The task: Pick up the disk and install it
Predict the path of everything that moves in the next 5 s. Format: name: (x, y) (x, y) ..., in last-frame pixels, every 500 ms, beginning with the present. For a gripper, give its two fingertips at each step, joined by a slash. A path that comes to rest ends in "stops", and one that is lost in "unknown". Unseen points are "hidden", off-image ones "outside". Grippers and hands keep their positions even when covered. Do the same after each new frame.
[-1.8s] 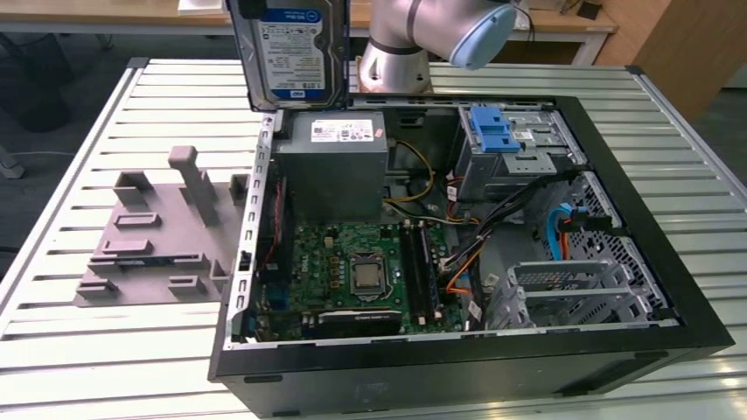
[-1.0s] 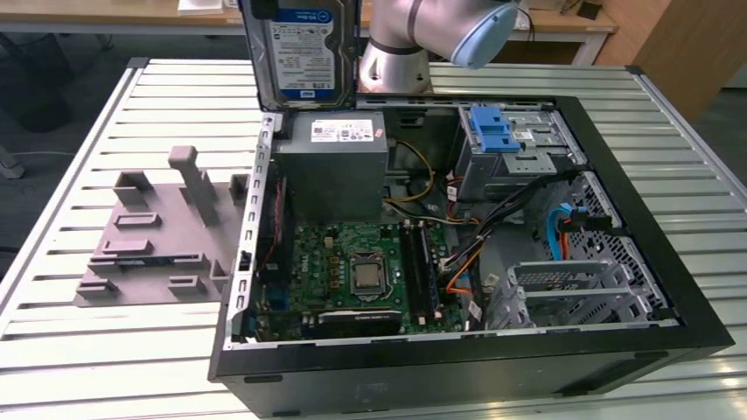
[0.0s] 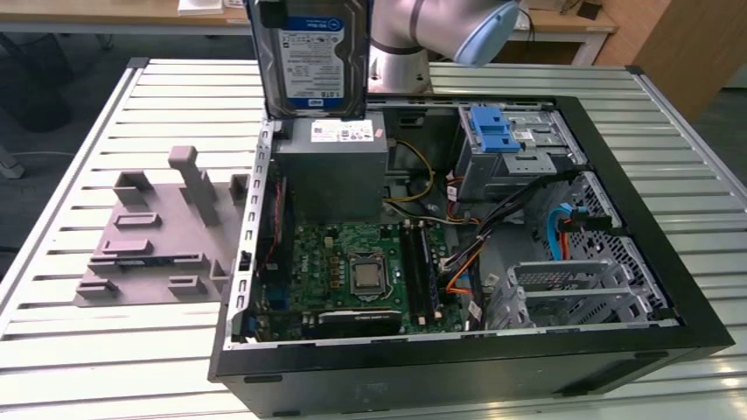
hard drive in blue caddy: (314, 54) (326, 55) (337, 58) (346, 61) (356, 64) (366, 68) (371, 72) (374, 76) (378, 79) (383, 82) (390, 83)
gripper: (281, 13)/(279, 27) (296, 14)/(294, 29) (305, 16)/(304, 31) (314, 19)/(313, 34) (324, 24)/(324, 39) (333, 28)/(333, 43) (342, 30)/(342, 46) (345, 35)/(346, 50) (346, 39)/(347, 55) (351, 42)/(351, 58) (362, 43)/(363, 59)

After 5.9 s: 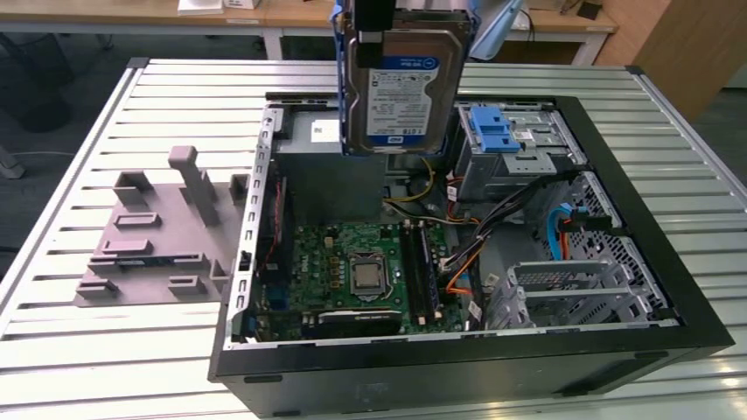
hard drive in blue caddy: (402, 85) (404, 89) (407, 92) (410, 92) (410, 92) (412, 95) (416, 99) (421, 103) (425, 107) (429, 114) (432, 124)
gripper: (368, 49)/(370, 66) (370, 56)/(371, 74) (374, 58)/(375, 75) (375, 58)/(376, 76) (375, 58)/(376, 76) (375, 58)/(376, 76) (375, 63)/(377, 81) (377, 71)/(379, 90) (388, 73)/(390, 92) (393, 78)/(396, 98) (395, 87)/(398, 107)

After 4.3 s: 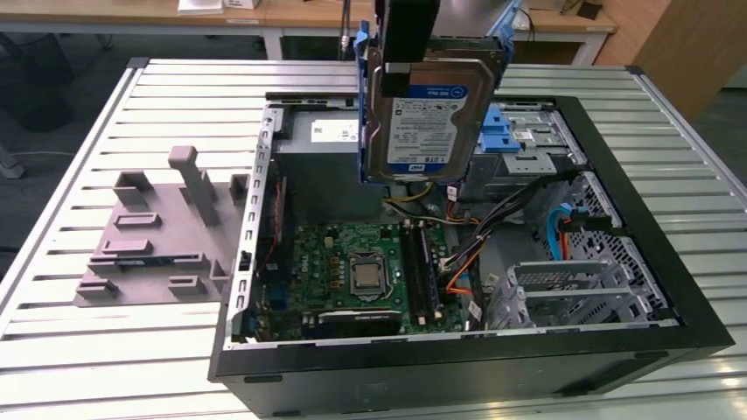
hard drive in blue caddy: (427, 110) (431, 120) (435, 130) (438, 140) (444, 149) (457, 155) (470, 162) (485, 172) (500, 181) (514, 190) (529, 199)
gripper: (392, 75)/(394, 94) (395, 83)/(398, 104) (396, 92)/(399, 113) (399, 103)/(402, 126) (401, 115)/(405, 139) (413, 122)/(417, 146) (428, 128)/(433, 153) (434, 143)/(440, 170) (450, 151)/(456, 178) (467, 161)/(475, 189) (486, 168)/(495, 198)

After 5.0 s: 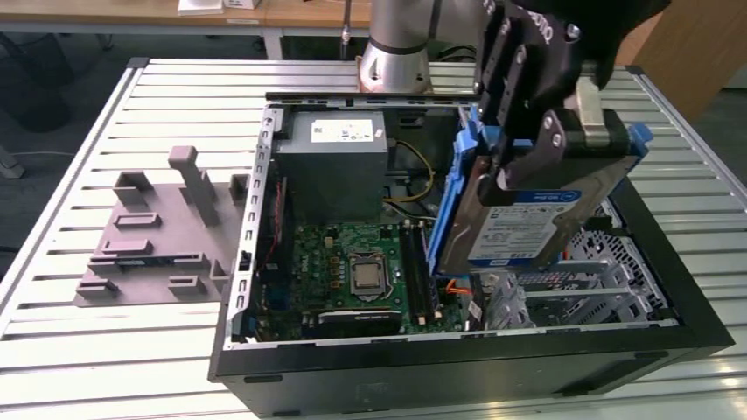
hard drive in blue caddy: (529, 199) (549, 203) (566, 205) (572, 205) (585, 206) (602, 207) (610, 208) (619, 210) (625, 213) stops
gripper: (486, 168)/(495, 198) (508, 171)/(518, 201) (528, 172)/(540, 201) (530, 172)/(542, 201) (548, 173)/(561, 202) (568, 175)/(582, 203) (578, 176)/(592, 205) (585, 179)/(600, 207) (595, 181)/(610, 209) stops

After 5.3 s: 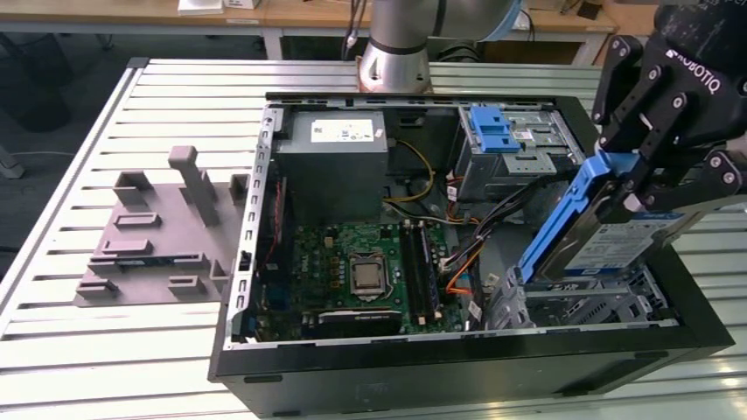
hard drive in blue caddy: (626, 219) (623, 222) (621, 224) (619, 226) (616, 228) (614, 229) (612, 230) (610, 231) stops
gripper: (595, 188)/(610, 216) (593, 190)/(608, 218) (591, 193)/(605, 220) (589, 195)/(603, 223) (587, 197)/(601, 225) (586, 199)/(600, 227) (584, 202)/(598, 229) (583, 204)/(596, 231) (581, 206)/(594, 233) (579, 209)/(592, 236) (578, 211)/(591, 238)

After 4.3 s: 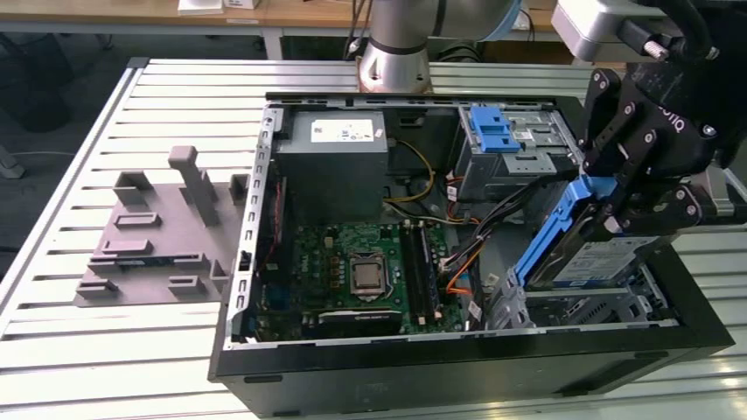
hard drive in blue caddy: (608, 233) (607, 234) (606, 235) (604, 237) (603, 238) (601, 239) (600, 241) (598, 244) (595, 246) stops
gripper: (580, 208)/(593, 235) (578, 210)/(591, 237) (578, 211)/(590, 238) (578, 211)/(590, 238) (576, 214)/(588, 240) (573, 218)/(585, 245) (570, 222)/(582, 248) (567, 226)/(578, 252) (564, 230)/(575, 256) (561, 234)/(572, 260) (558, 238)/(568, 264)

